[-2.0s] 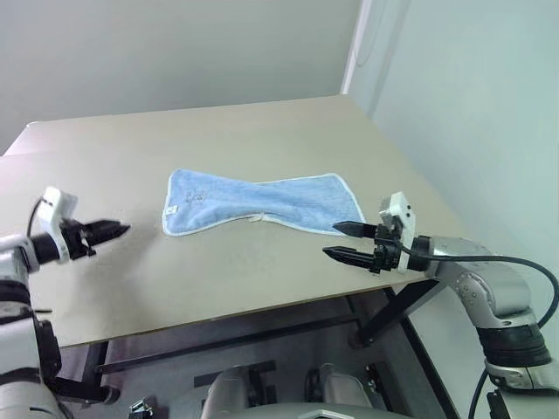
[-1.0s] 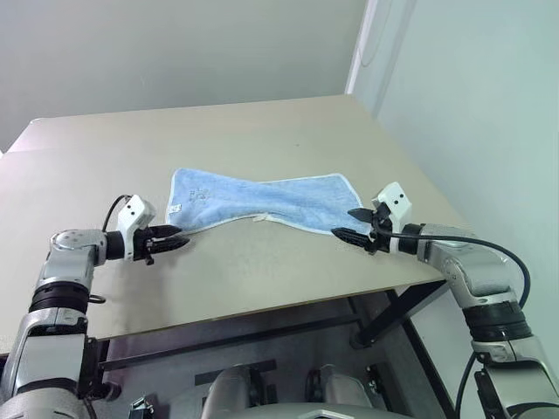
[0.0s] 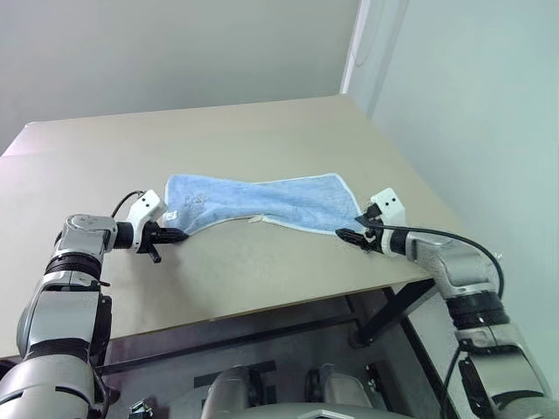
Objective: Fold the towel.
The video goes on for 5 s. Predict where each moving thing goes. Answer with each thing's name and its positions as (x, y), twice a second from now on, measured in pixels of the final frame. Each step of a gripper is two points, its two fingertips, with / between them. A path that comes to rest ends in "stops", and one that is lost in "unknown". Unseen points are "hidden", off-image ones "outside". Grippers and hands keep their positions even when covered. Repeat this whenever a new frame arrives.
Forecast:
light blue towel: (262, 203) (262, 205) (260, 205) (260, 206) (264, 195) (265, 159) (251, 170) (242, 216) (238, 230) (240, 228) (242, 225)
left gripper: (187, 234)/(189, 237) (180, 238)/(182, 240) (178, 238)/(180, 240) (178, 238)/(180, 239) (171, 209)/(172, 211) (159, 137)/(161, 139) (137, 154)/(138, 156) (117, 220)/(118, 223) (126, 227)/(127, 229) (145, 218)/(147, 219) (164, 208)/(166, 209)
right gripper: (354, 218)/(335, 231) (365, 223)/(348, 237) (361, 222)/(343, 237) (351, 226)/(343, 235) (363, 187)/(361, 191) (366, 126)/(364, 129) (364, 152)/(361, 156) (360, 226)/(357, 232) (359, 235)/(356, 241) (354, 223)/(351, 228) (348, 212)/(347, 215)

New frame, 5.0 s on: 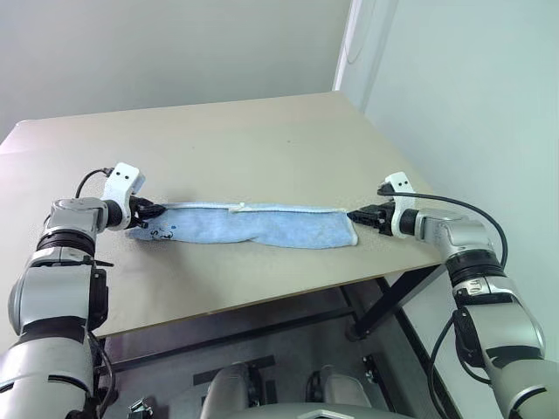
light blue towel: (242, 225) (238, 225) (234, 225) (233, 225) (232, 224) (231, 223) (290, 220) (272, 223) (263, 223) (254, 224) (250, 224)
left gripper: (164, 208)/(166, 209) (171, 182)/(173, 185) (192, 204)/(199, 212) (194, 203)/(203, 211) (196, 202)/(205, 209) (192, 193)/(202, 200) (187, 196)/(197, 203) (192, 203)/(201, 209) (185, 205)/(191, 209) (179, 207)/(182, 209) (172, 213)/(174, 215)
right gripper: (348, 212)/(347, 215) (351, 216)/(352, 218) (337, 228)/(345, 240) (334, 221)/(339, 231) (327, 210)/(329, 214) (324, 215)/(327, 218) (386, 203)/(388, 207) (331, 204)/(332, 207) (317, 200)/(311, 206) (303, 195)/(290, 205) (288, 199)/(270, 211)

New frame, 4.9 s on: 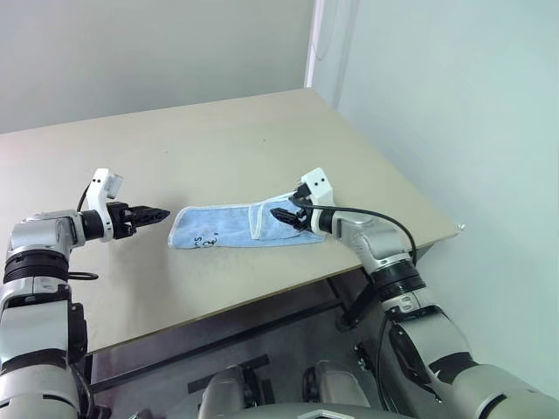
light blue towel: (249, 224) (254, 224) (259, 224) (254, 224) (242, 222) (263, 223) (270, 225) (269, 226) stops
left gripper: (169, 211)/(170, 213) (186, 219)/(187, 221) (204, 226)/(204, 229) (199, 227)/(199, 229) (193, 214)/(194, 215) (255, 210)/(256, 212) (267, 205)/(273, 212) (249, 196)/(263, 210) (248, 206)/(264, 227) (249, 206)/(265, 226) (226, 214)/(239, 235)
right gripper: (287, 198)/(270, 210) (289, 200)/(273, 212) (291, 202)/(275, 213) (301, 199)/(283, 212) (320, 199)/(303, 218) (332, 202)/(315, 221) (332, 194)/(313, 212) (319, 178)/(300, 192) (298, 194)/(282, 208) (292, 191)/(275, 208) (286, 208)/(273, 236)

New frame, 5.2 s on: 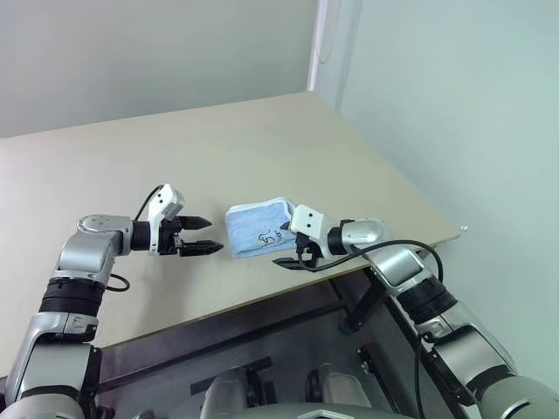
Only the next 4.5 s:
light blue towel: (263, 227) (265, 227) (260, 226) (266, 222) (282, 191) (313, 175) (334, 194) stops
left gripper: (212, 223)/(224, 246) (213, 231)/(227, 253) (211, 235)/(225, 256) (209, 230)/(223, 252) (205, 224)/(220, 247) (204, 222)/(219, 243) (204, 219)/(218, 241) (202, 216)/(217, 238) (203, 212)/(218, 233) (204, 207)/(219, 228)
right gripper: (280, 227)/(272, 261) (279, 225)/(271, 250) (268, 223)/(266, 258) (275, 226)/(273, 231) (294, 188)/(292, 192) (325, 171)/(322, 176) (340, 184)/(332, 197) (341, 164)/(324, 185) (341, 158)/(322, 176) (341, 153)/(320, 167)

